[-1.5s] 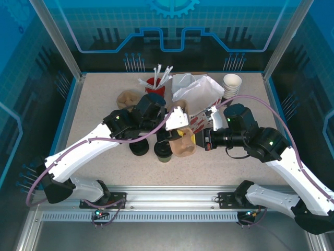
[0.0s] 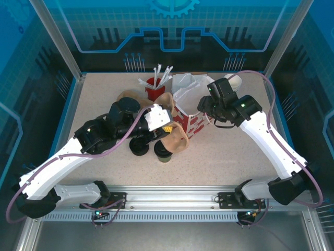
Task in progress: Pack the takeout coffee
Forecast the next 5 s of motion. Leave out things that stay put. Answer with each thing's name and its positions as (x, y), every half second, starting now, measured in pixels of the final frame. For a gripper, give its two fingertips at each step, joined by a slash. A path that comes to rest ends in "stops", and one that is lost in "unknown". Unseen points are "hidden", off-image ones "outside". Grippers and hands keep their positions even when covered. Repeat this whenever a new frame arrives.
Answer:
red and white paper bag: (193, 107) (193, 111) (194, 116) (197, 124) (199, 133) (195, 138) (195, 138) stops
brown pulp cup carrier: (171, 123) (173, 125) (175, 128) (180, 129) (186, 130) (193, 129) (195, 130) (193, 130) stops
robot's left gripper: (168, 119)/(171, 128) (169, 120)/(172, 129) (172, 124)/(174, 133) (178, 124)/(180, 133) (184, 124)/(186, 133) (193, 123)/(195, 132) (194, 123)/(195, 132) (192, 125)/(193, 133) (191, 127)/(192, 133) (190, 128)/(192, 135) (190, 129)/(192, 135)
robot's right gripper: (203, 106)/(214, 112) (205, 110)/(207, 110) (209, 113)/(209, 113) (214, 121)/(214, 121) (213, 131)/(213, 131) (210, 132)/(210, 132) (209, 133)/(209, 133) stops

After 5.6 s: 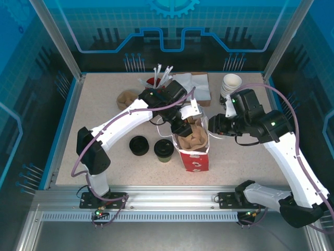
red and white paper bag: (192, 138) (194, 135) (194, 135) (195, 134) (196, 134) (196, 134) (197, 133) stops
brown pulp cup carrier: (192, 130) (194, 127) (195, 125) (195, 124) (196, 124) (196, 124) stops
robot's left gripper: (189, 128)/(191, 134) (190, 124)/(192, 130) (190, 124)/(193, 129) (191, 123)/(194, 128) (191, 122)/(193, 128) (190, 125)/(193, 130) (190, 124)/(193, 130) (191, 121)/(194, 127) (190, 121)/(194, 126) (190, 120)/(194, 125) (191, 118)/(194, 123)
robot's right gripper: (209, 126)/(215, 127) (213, 139)/(219, 140) (208, 145)/(215, 146) (209, 146)/(211, 147) (212, 147)/(212, 147) (211, 147)/(211, 147) (212, 145)/(216, 146) (211, 142)/(216, 144) (208, 143)/(214, 146) (207, 138)/(210, 139) (211, 139)/(211, 139)

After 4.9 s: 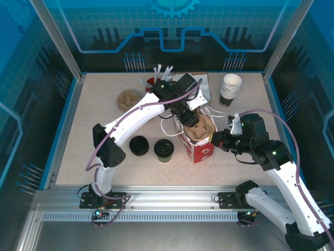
red and white paper bag: (197, 131) (198, 129) (198, 130) (198, 131) (199, 131) (199, 132) (199, 132) (199, 132) (201, 131) (205, 129) (208, 129)
brown pulp cup carrier: (197, 122) (196, 121) (196, 123) (197, 125) (197, 126) (198, 128) (199, 130) (199, 132) (199, 134) (201, 137) (203, 137)
robot's left gripper: (191, 118)/(194, 123) (190, 119)/(194, 124) (192, 120)/(195, 126) (193, 124)/(196, 130) (195, 124)/(198, 130) (196, 127)/(198, 133) (197, 128)/(199, 134) (197, 128)/(200, 136) (196, 118)/(202, 133) (194, 100)/(203, 116) (168, 106)/(181, 119)
robot's right gripper: (210, 139)/(210, 139) (212, 140)/(214, 141) (219, 125)/(225, 126) (212, 122)/(220, 123) (212, 124)/(217, 124) (216, 125)/(216, 125) (217, 125)/(218, 125) (218, 125)/(218, 125) (218, 126)/(218, 126) (216, 124)/(223, 126) (227, 113)/(237, 115)

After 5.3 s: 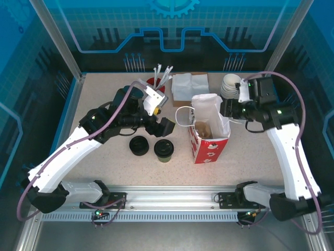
red and white paper bag: (209, 129) (209, 129) (210, 129) (210, 129) (206, 129) (200, 130) (198, 132) stops
brown pulp cup carrier: (204, 137) (204, 137) (204, 133) (204, 129) (203, 130) (197, 136) (196, 138) (196, 139) (196, 140) (195, 141) hidden
robot's left gripper: (161, 112)/(175, 124) (159, 116)/(173, 127) (159, 118)/(172, 128) (157, 120)/(170, 130) (162, 124)/(173, 133) (186, 126)/(197, 133) (192, 132)/(201, 135) (195, 135)/(202, 138) (193, 138)/(201, 141) (193, 143)/(200, 146) (193, 148)/(200, 150)
robot's right gripper: (223, 108)/(233, 109) (217, 108)/(222, 108) (221, 108)/(221, 108) (226, 111)/(226, 111) (224, 112)/(224, 112) (216, 117)/(216, 117) (218, 118)/(218, 118) (218, 118)/(218, 118) (217, 119)/(217, 119) stops

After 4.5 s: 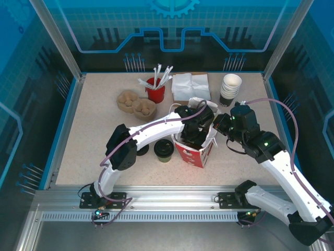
red and white paper bag: (196, 133) (196, 133) (196, 133) (196, 134) (196, 133) (196, 133) (198, 134) (201, 133) (204, 133) (206, 132) (207, 133)
brown pulp cup carrier: (195, 141) hidden hidden hidden hidden (196, 143) (197, 143) (200, 142) (202, 141) stops
robot's left gripper: (193, 144)/(200, 146) (193, 148)/(200, 150) (192, 152)/(199, 154) (192, 153)/(199, 155) (192, 152)/(199, 154) (193, 139)/(201, 142) (199, 134)/(207, 137) (187, 112)/(197, 116) (155, 128)/(171, 138) (150, 142)/(166, 152) (152, 144)/(168, 155)
robot's right gripper: (216, 119)/(216, 119) (215, 120)/(215, 120) (212, 121)/(212, 121) (211, 122)/(211, 122) (212, 122)/(212, 122) (216, 120)/(216, 120) (218, 123)/(218, 123) (224, 120)/(224, 120) (225, 118)/(225, 118) (225, 115)/(230, 119) (235, 114)/(241, 118)

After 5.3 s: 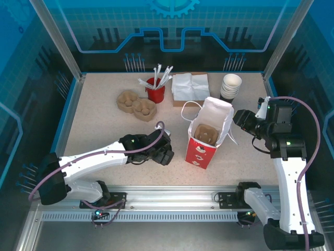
green coffee cup with black lid: (162, 152) (162, 152) (162, 151) (163, 150) (163, 149) (164, 149) (164, 148) (164, 148) (164, 142) (161, 134) (162, 131)
robot's left gripper: (151, 145)/(168, 155) (154, 146)/(168, 154) (154, 145)/(168, 153) (155, 145)/(169, 152) (156, 143)/(171, 150) (156, 142)/(171, 149) (157, 143)/(171, 148) (157, 143)/(170, 148) (155, 135)/(168, 141) (150, 128)/(164, 134) (149, 126)/(163, 133)
robot's right gripper: (236, 115)/(242, 119) (238, 115)/(244, 119) (239, 115)/(245, 119) (240, 115)/(245, 120) (239, 116)/(245, 120) (238, 117)/(244, 121) (237, 117)/(243, 121) (235, 114)/(241, 118) (228, 98)/(237, 99) (215, 100)/(223, 97) (216, 106)/(222, 103)

